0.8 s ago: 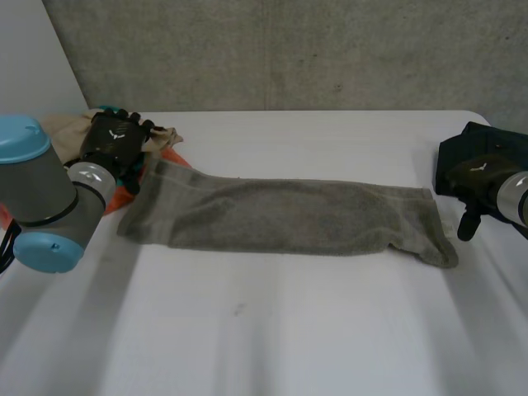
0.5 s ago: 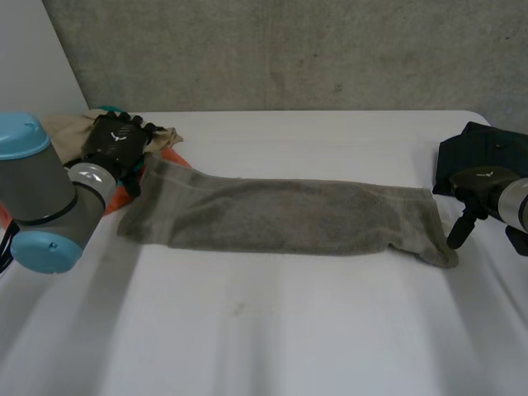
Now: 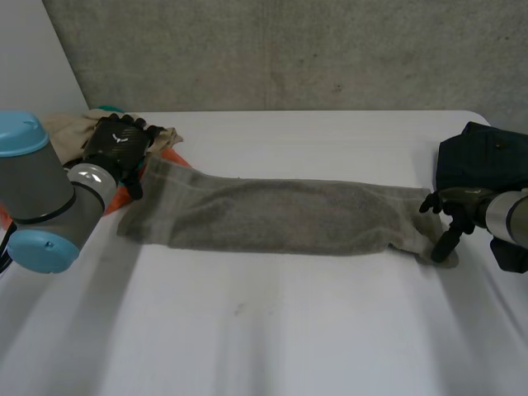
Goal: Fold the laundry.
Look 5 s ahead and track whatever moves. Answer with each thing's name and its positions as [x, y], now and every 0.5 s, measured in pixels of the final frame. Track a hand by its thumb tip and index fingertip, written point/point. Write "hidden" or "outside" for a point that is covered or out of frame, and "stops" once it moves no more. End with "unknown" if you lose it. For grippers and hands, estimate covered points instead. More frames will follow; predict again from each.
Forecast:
gray towel: [287, 215] [328, 219] [339, 221] [318, 220] [318, 220] [312, 220] [289, 222] [274, 225] [272, 224] [272, 224] [281, 229]
left robot hand: [138, 197]/[163, 129] [138, 194]/[163, 129] [135, 187]/[156, 121] [137, 182]/[155, 111] [146, 184]/[167, 113] [147, 183]/[166, 111] [167, 170]/[187, 94] [206, 176]/[231, 101] [235, 218]/[257, 158] [212, 202]/[230, 139] [206, 185]/[222, 113]
right robot hand: [436, 259]/[422, 210] [493, 226]/[479, 184] [391, 228]/[378, 199] [255, 235]/[243, 198] [356, 197]/[348, 142] [342, 194]/[338, 172] [292, 197]/[277, 162] [300, 234]/[277, 166] [333, 262]/[313, 209] [329, 245]/[311, 213] [280, 225]/[268, 194]

